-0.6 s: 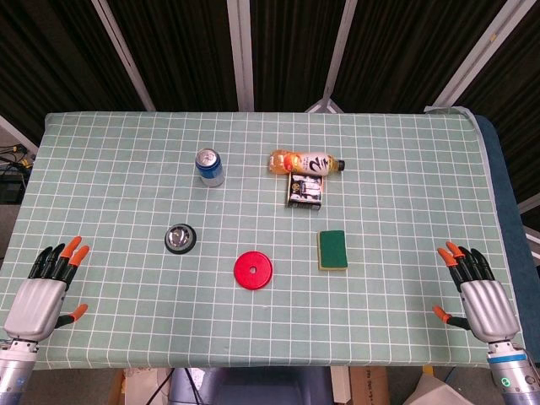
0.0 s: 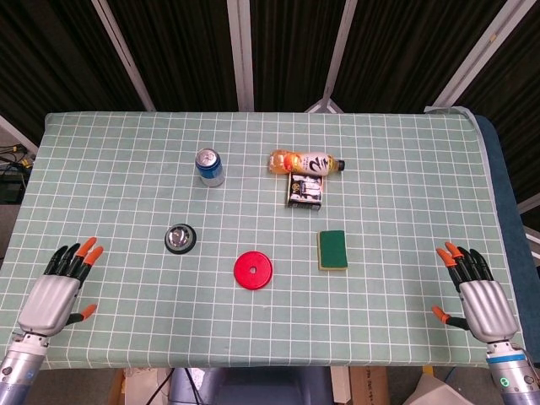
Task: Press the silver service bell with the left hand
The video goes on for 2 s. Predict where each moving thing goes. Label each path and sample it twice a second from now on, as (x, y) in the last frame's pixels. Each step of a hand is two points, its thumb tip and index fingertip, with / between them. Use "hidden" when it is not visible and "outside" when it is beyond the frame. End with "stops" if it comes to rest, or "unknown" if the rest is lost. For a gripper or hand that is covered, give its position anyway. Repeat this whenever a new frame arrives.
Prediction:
left hand: (96, 305)/(102, 248) (121, 273)/(138, 228) (156, 264)/(175, 224) (159, 267)/(179, 229) (158, 268)/(177, 230)

